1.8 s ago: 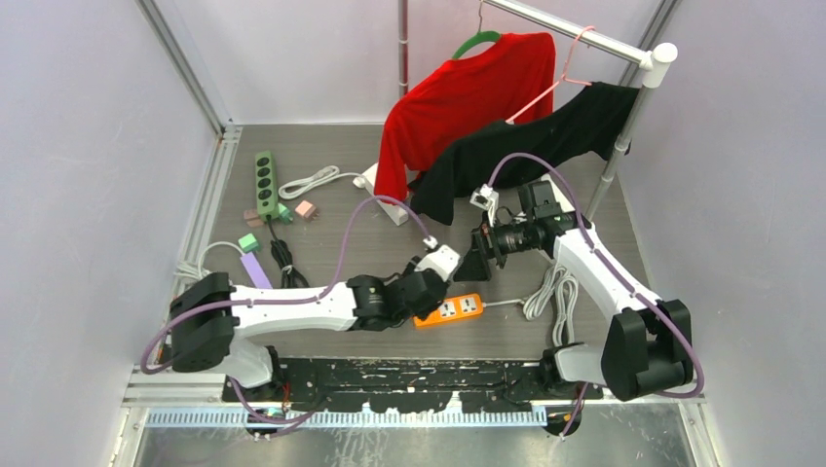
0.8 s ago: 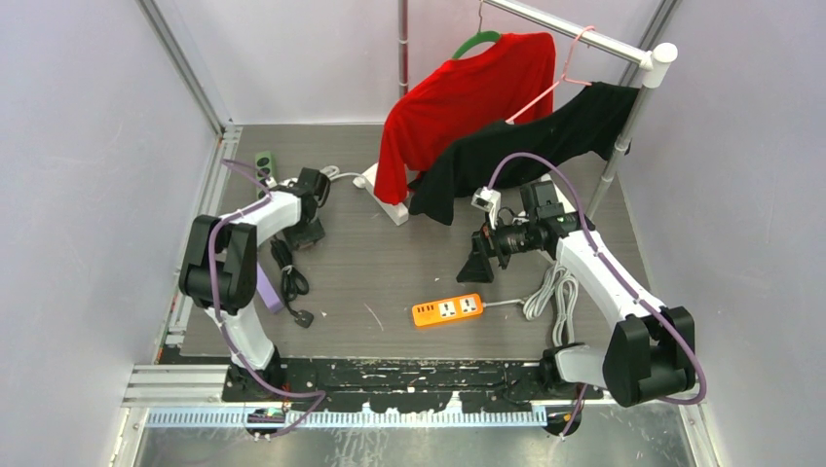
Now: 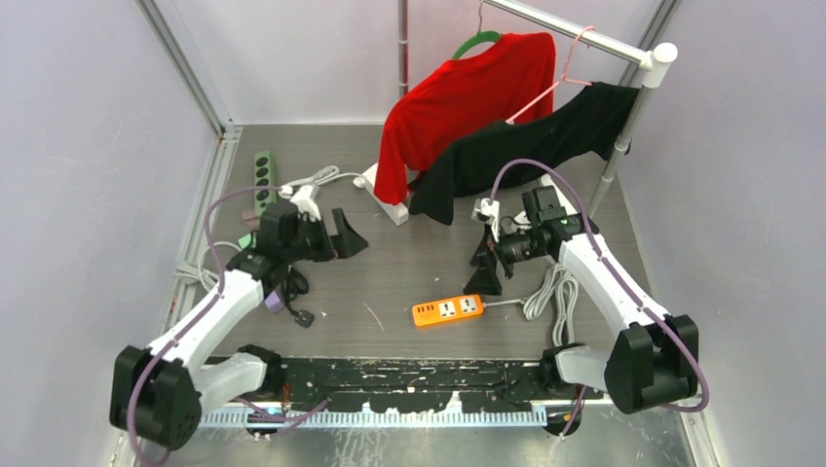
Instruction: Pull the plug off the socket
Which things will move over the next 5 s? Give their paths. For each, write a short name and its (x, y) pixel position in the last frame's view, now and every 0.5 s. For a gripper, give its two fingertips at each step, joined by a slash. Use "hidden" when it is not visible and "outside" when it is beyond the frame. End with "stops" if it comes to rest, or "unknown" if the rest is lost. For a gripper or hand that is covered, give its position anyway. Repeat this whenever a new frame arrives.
orange power strip: (448, 310) (448, 310) (448, 310) (448, 310) (444, 310) (392, 284) (327, 255) (290, 221) (271, 162) (272, 176) (277, 203)
robot's left gripper: (339, 246)/(367, 243) (387, 267)/(404, 291) (428, 300)/(437, 338) (440, 298)/(447, 331) (442, 301)/(446, 320) (380, 280)/(392, 295) (312, 255)/(331, 258) (276, 222)/(293, 213) (257, 155)/(272, 143) (270, 191)/(284, 181) (273, 217)/(287, 205)
robot's right gripper: (464, 291)/(469, 264) (477, 301)/(476, 267) stops

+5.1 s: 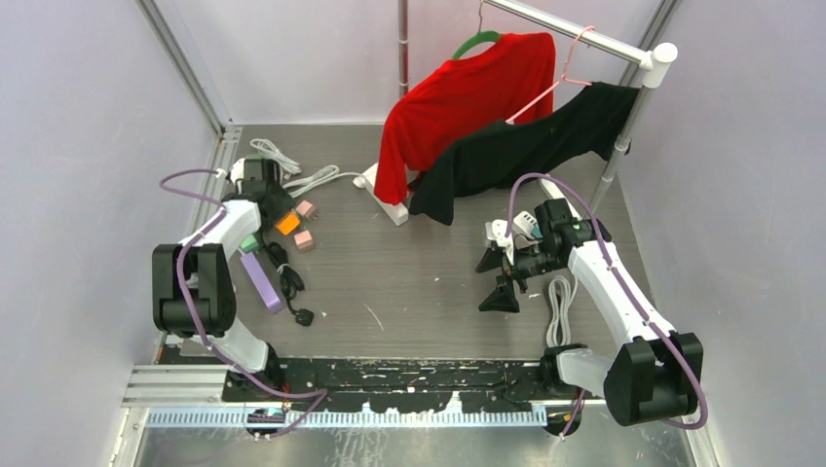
orange power strip: (277, 205) (281, 217) (284, 224) stops
white power strip: (385, 197) (385, 197) (385, 197) (385, 197) (385, 197) (385, 197) (380, 220) (399, 252) (415, 260) (423, 265) (430, 270)
pink cube plug: (305, 209) (305, 209) (305, 209) hidden (311, 209) (311, 209) (310, 207) (320, 225) hidden hidden hidden
pink cube plug: hidden hidden hidden hidden hidden hidden (395, 224) (415, 242) (428, 252) (437, 259) (446, 267)
robot's left gripper: (273, 220)/(287, 206) (268, 223)/(292, 199) (343, 225)/(362, 211) (348, 211)/(369, 195) (355, 192)/(376, 175) (372, 191)/(381, 183) (370, 208)/(377, 202) (391, 238)/(397, 233) (404, 245)/(410, 242) (413, 247)/(419, 245) (419, 250)/(426, 249)
robot's right gripper: (479, 307)/(476, 271) (479, 307)/(476, 271) (479, 307)/(476, 271) (480, 308)/(476, 272) (481, 309)/(477, 273) (481, 309)/(477, 273) (478, 310)/(473, 275) (453, 287)/(461, 263) (438, 278)/(453, 258) (432, 268)/(451, 251) (438, 266)/(444, 261)

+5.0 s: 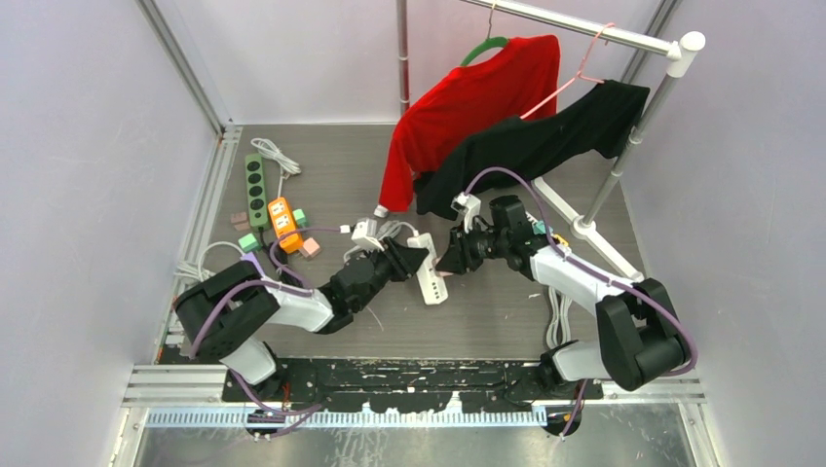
white power strip: (427, 268) (455, 285) (477, 304) stops
pink cube plug: (444, 266) (463, 276) hidden hidden (483, 302) (483, 303) (482, 304) (481, 303) (479, 301) (479, 299) (479, 305)
robot's left gripper: (418, 249)/(425, 248) (431, 260)/(449, 265) (413, 270)/(436, 291) (409, 291)/(421, 322) (434, 292)/(440, 332) (458, 297)/(460, 329) (461, 298)/(464, 329) (463, 305)/(465, 322) stops
robot's right gripper: (437, 266)/(443, 261) (460, 279)/(463, 270) (483, 299)/(483, 288) (484, 321)/(481, 290) (491, 318)/(487, 281) (488, 320)/(481, 294) (484, 313)/(480, 298) stops

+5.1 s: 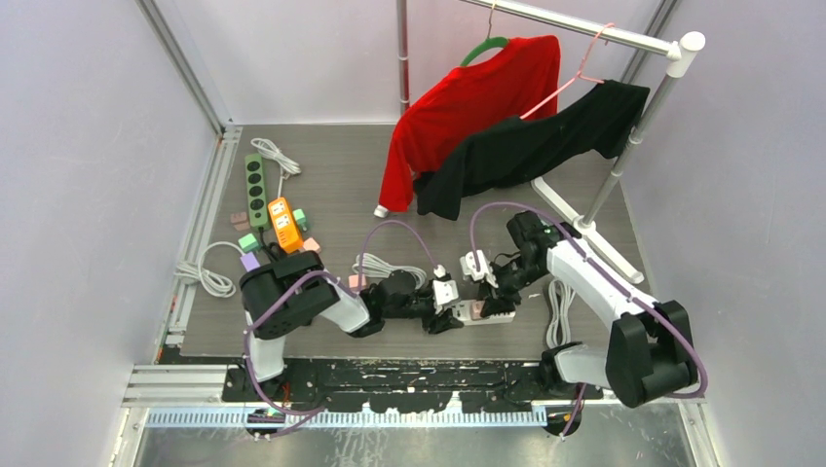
pink cube plug: (479, 307) (481, 292) (474, 283) (472, 281) hidden hidden hidden hidden hidden hidden hidden
robot's left gripper: (458, 302)/(462, 320) (451, 292)/(461, 318) (429, 280)/(445, 311) (438, 278)/(466, 298) (445, 276)/(476, 293) (461, 272)/(482, 283) (463, 275)/(477, 283) (438, 281)/(451, 289) (389, 269)/(403, 275) (316, 266)/(332, 263) (291, 285)/(316, 271)
robot's right gripper: (481, 314)/(478, 303) (482, 296)/(482, 286) (472, 282)/(474, 275) (468, 278)/(472, 273) (468, 278)/(472, 273) (468, 277)/(472, 272) (468, 278)/(473, 272) (468, 285)/(474, 273) stops

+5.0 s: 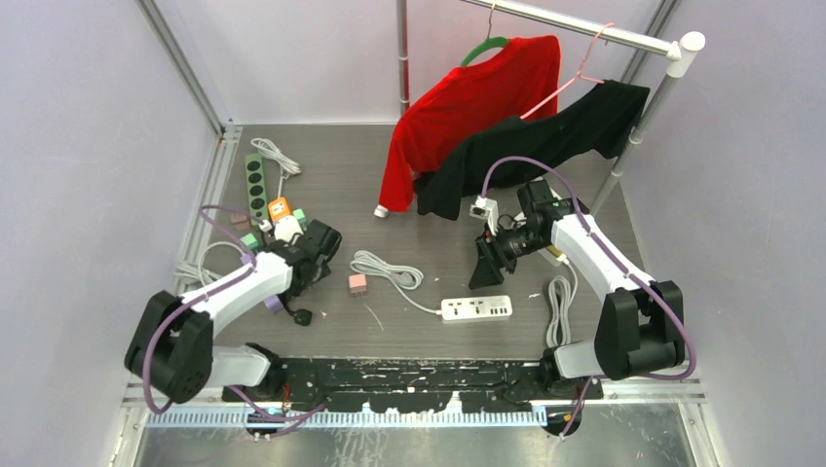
white power strip: (476, 308) (476, 308) (476, 308) (476, 308) (476, 308) (476, 308) (477, 307) (438, 267) (334, 191) (316, 172) (309, 162)
robot's left gripper: (294, 283)/(314, 272) (291, 284)/(326, 265) (347, 271)/(373, 261) (404, 278)/(422, 288) (423, 269)/(440, 296) (458, 294)/(462, 331) (462, 299)/(464, 316) (422, 268)/(431, 285) (318, 203)/(337, 205) (300, 167)/(316, 161) (301, 170)/(316, 164)
robot's right gripper: (470, 286)/(476, 273) (470, 286)/(476, 273) (472, 285)/(478, 270) (473, 286)/(484, 260) (485, 270)/(503, 241) (485, 279)/(500, 251) stops

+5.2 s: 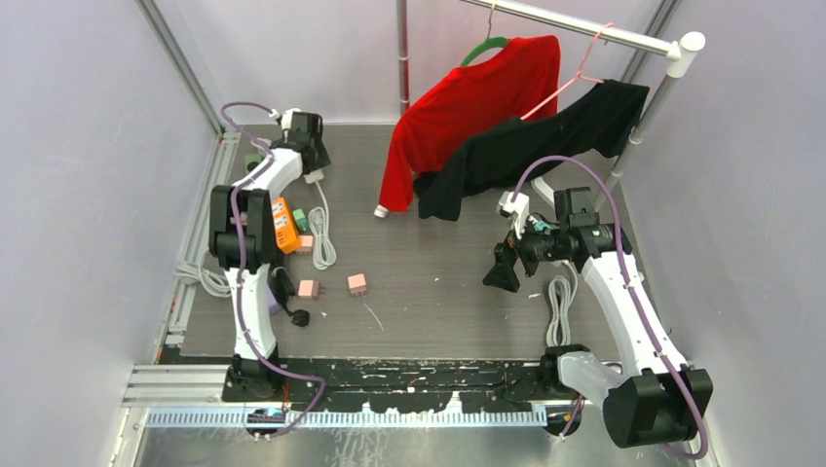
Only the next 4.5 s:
white power strip: (541, 239) (541, 239) (541, 239) (541, 239) (540, 239) (514, 254) (469, 281) (446, 298) stops
teal cube plug: (542, 231) (542, 231) hidden hidden hidden hidden (460, 279) (446, 294) stops
yellow cube plug: hidden hidden hidden hidden (556, 245) hidden hidden (465, 295) stops
robot's left gripper: (295, 172)/(318, 163) (297, 160)/(326, 146) (343, 184)/(364, 184) (330, 220)/(356, 237) (331, 221)/(357, 241) (328, 230)/(355, 250) (333, 239)/(358, 264) (350, 243)/(369, 266) (362, 242)/(378, 256) (402, 270)/(415, 297)
robot's right gripper: (484, 280)/(498, 252) (484, 281)/(499, 254) (512, 265)/(538, 242) (543, 259)/(577, 243) (543, 257)/(572, 244) (545, 255)/(561, 245) (489, 286)/(494, 269) (468, 306)/(467, 282) (471, 291)/(477, 255) (461, 294)/(463, 260)

